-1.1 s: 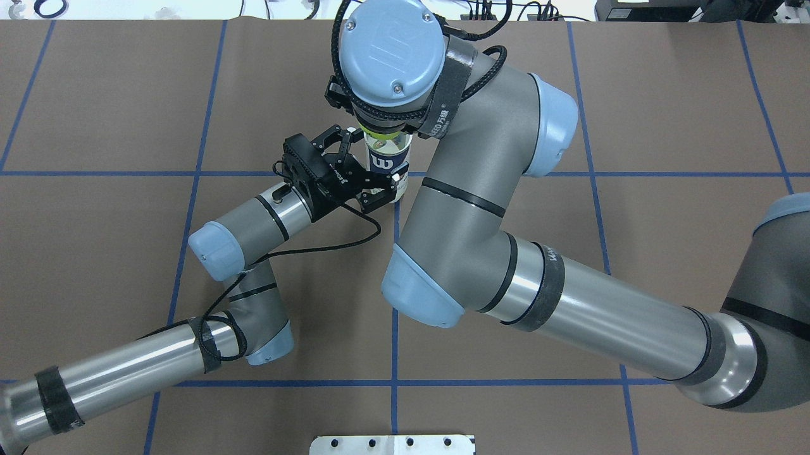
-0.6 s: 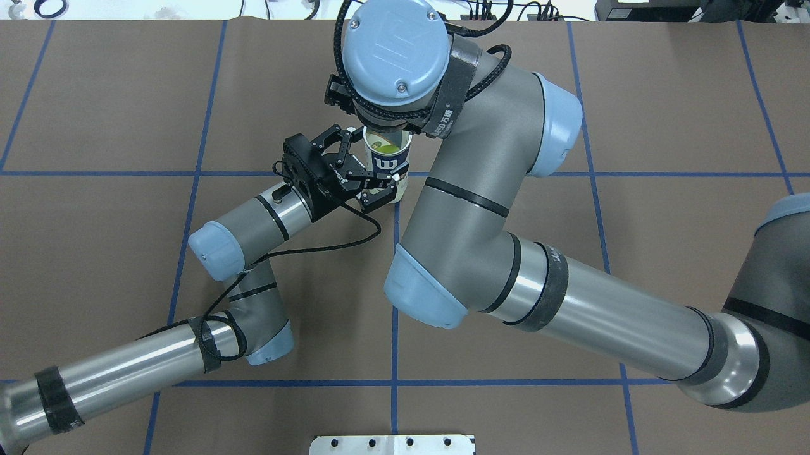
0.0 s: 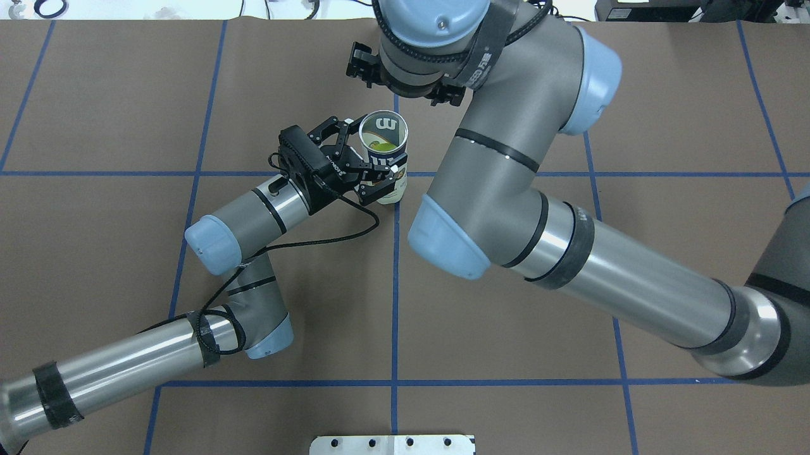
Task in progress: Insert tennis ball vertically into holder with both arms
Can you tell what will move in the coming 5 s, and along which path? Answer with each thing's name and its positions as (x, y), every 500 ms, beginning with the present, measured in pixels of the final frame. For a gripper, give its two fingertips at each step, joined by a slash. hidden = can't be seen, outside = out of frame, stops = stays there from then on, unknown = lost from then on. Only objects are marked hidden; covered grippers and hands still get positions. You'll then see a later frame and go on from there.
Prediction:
robot's left gripper: (371, 119)/(405, 155) (369, 95)/(406, 131) (345, 64)/(382, 102) (265, 30)/(299, 71) (151, 2)/(181, 45) outside/(81, 34) (12, 1)/(42, 46) outside outside outside outside
robot's right gripper: (374, 81)/(432, 98) (454, 40)/(512, 50) (613, 47)/(667, 44) (759, 104)/outside outside outside outside outside outside outside outside

